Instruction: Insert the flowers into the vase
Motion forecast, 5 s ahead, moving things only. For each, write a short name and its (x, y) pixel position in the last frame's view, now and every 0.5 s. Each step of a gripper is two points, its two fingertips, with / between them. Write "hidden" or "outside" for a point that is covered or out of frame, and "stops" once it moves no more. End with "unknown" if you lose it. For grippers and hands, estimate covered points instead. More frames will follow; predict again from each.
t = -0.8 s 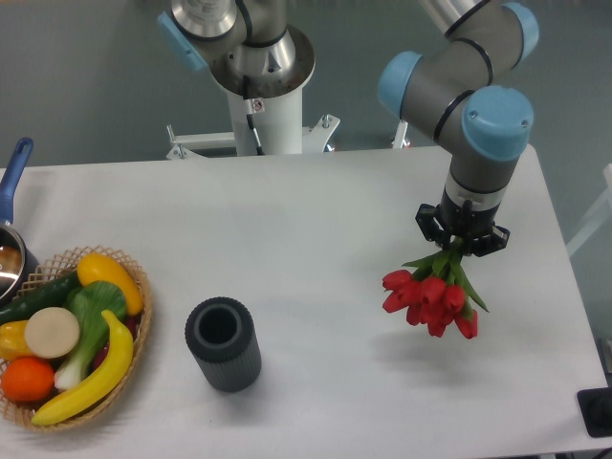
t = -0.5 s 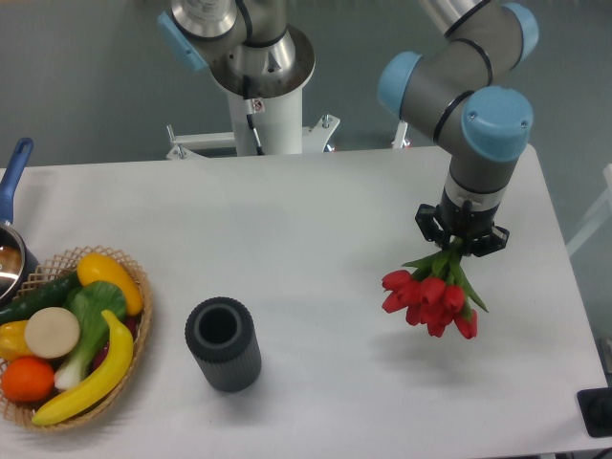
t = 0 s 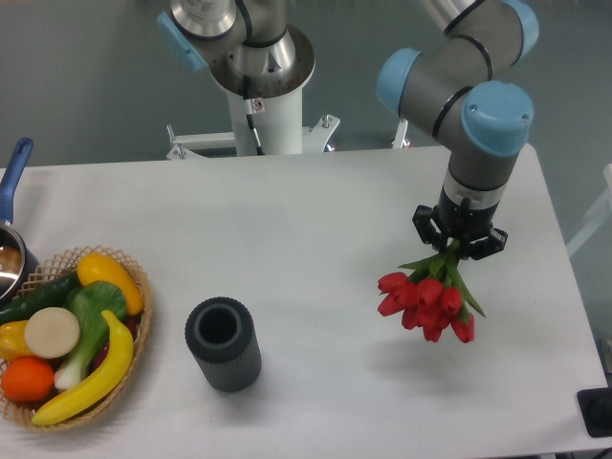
red tulip bouquet: (431, 294) (419, 318) (357, 346) (280, 341) (218, 292) (185, 264) (162, 254) (173, 274) (189, 297) (201, 300) (207, 293)
gripper: (451, 257)/(451, 257) (437, 289)/(437, 289) (365, 330)/(365, 330) (297, 350)/(295, 348) (233, 324)/(228, 319) (177, 299)/(171, 290) (171, 295)/(165, 285) (181, 309)/(173, 295) (207, 338)/(182, 296) (239, 332)/(204, 281) (264, 316)/(223, 268)

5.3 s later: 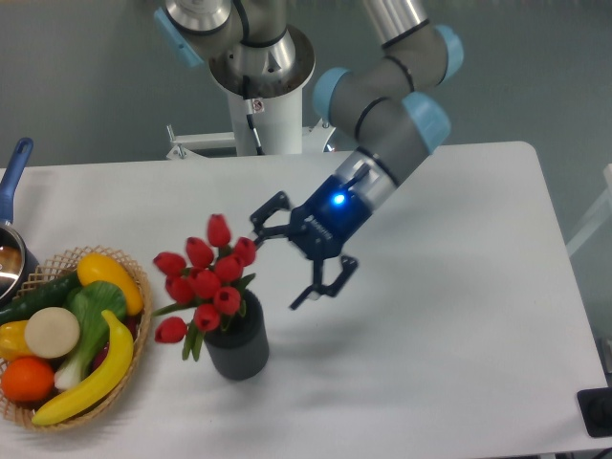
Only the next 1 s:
red tulip bouquet: (208, 288) (221, 281) (235, 275)
dark grey ribbed vase: (233, 334) (246, 325) (258, 316)
gripper: (290, 307)/(244, 262) (355, 291)/(302, 254) (363, 293)/(311, 261)

